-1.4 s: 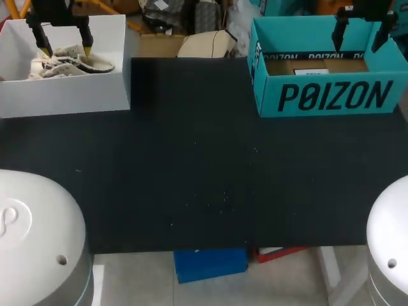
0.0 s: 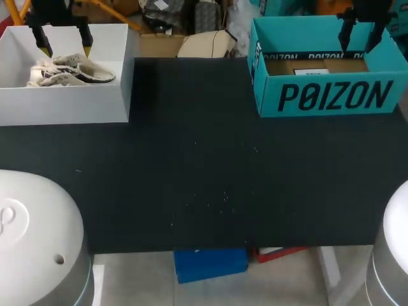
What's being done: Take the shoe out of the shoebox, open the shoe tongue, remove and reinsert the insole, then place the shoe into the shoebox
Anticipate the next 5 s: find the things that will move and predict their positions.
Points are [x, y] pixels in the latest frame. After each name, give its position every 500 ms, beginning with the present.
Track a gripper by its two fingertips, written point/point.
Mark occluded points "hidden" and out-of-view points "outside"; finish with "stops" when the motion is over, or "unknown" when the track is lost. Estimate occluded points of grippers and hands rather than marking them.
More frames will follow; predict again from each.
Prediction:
robot's left gripper: [52, 55]/[85, 55] [54, 55]/[82, 55] [52, 55]/[85, 55] [52, 55]/[85, 55] [52, 55]/[85, 55] [52, 55]/[85, 55] [52, 55]/[85, 55] [57, 52]/[89, 53] [48, 45]/[72, 56] [55, 40]/[65, 59] [59, 49]/[54, 66]

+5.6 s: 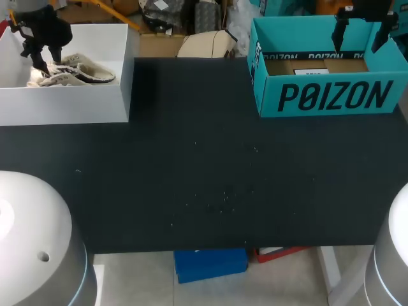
black and white canvas shoe: [66, 84] [66, 84] [66, 84] [66, 84] [63, 73] [58, 57] [74, 56] [123, 81] [171, 106] [194, 134] [196, 156]
robot's left gripper: [56, 65]/[47, 75] [66, 70]/[59, 80] [66, 78]/[62, 86] [69, 88]/[66, 94] [71, 88]/[71, 88] [61, 56]/[61, 56] [78, 31]/[77, 32] [146, 55]/[146, 55] [186, 91]/[186, 91] [201, 124]/[201, 125] [201, 139]/[200, 145]

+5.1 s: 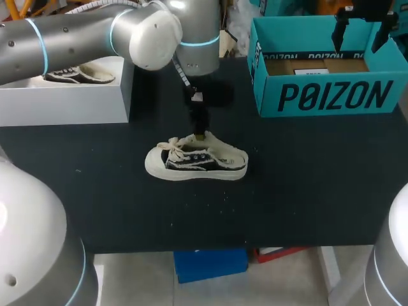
robot's left gripper: [205, 133]/[202, 141] [193, 99]/[179, 120] [178, 102]/[162, 129] [175, 102]/[162, 132] [161, 118]/[151, 150] [138, 127]/[134, 160] [143, 123]/[137, 154] stops
robot's right gripper: [338, 52]/[370, 51] [338, 52]/[370, 51] [338, 52]/[370, 51] [338, 52]/[370, 51] [338, 52]/[370, 51] [338, 52]/[370, 51] [334, 52]/[366, 51] [318, 72]/[344, 60] [311, 92]/[327, 70] [319, 102]/[319, 73] [291, 137]/[284, 107]

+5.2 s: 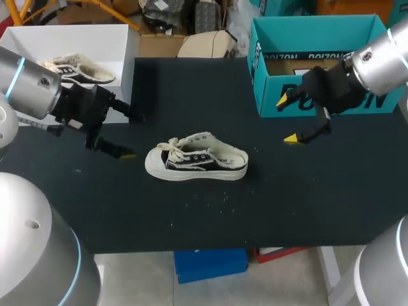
robot's left gripper: [144, 121]/[138, 152] [144, 121]/[138, 152] [144, 121]/[138, 152] [144, 121]/[138, 152] [144, 121]/[138, 152] [144, 121]/[138, 152] [144, 121]/[138, 152] [144, 121]/[138, 152] [155, 119]/[156, 147] [165, 121]/[169, 148] [163, 125]/[178, 141]
robot's right gripper: [284, 141]/[278, 111] [267, 153]/[265, 123] [250, 163]/[250, 135] [240, 168]/[240, 142] [232, 173]/[234, 147] [230, 174]/[231, 148] [230, 176]/[231, 151] [226, 175]/[227, 155] stops

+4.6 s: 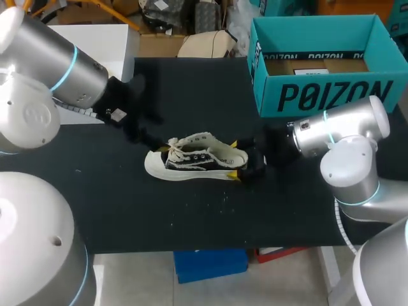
robot's left gripper: [163, 123]/[168, 147] [162, 126]/[180, 140] [168, 128]/[194, 137] [174, 133]/[204, 143] [180, 137]/[211, 146] [184, 141]/[214, 152] [188, 147]/[209, 155] [200, 148]/[201, 148] [191, 137]/[192, 138] [176, 135]/[177, 135] [160, 141]/[160, 142]

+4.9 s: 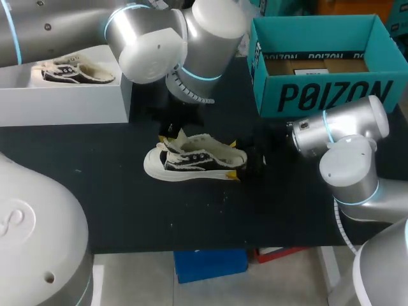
robot's left gripper: [162, 140]/[163, 140] [152, 146]/[152, 147] [131, 151]/[152, 154] [119, 157]/[151, 160] [139, 134]/[169, 142] [185, 128]/[189, 131] [195, 130]/[195, 130] [199, 139]/[199, 139] [194, 138]/[194, 138] [199, 144]/[199, 144] [202, 148]/[202, 148]

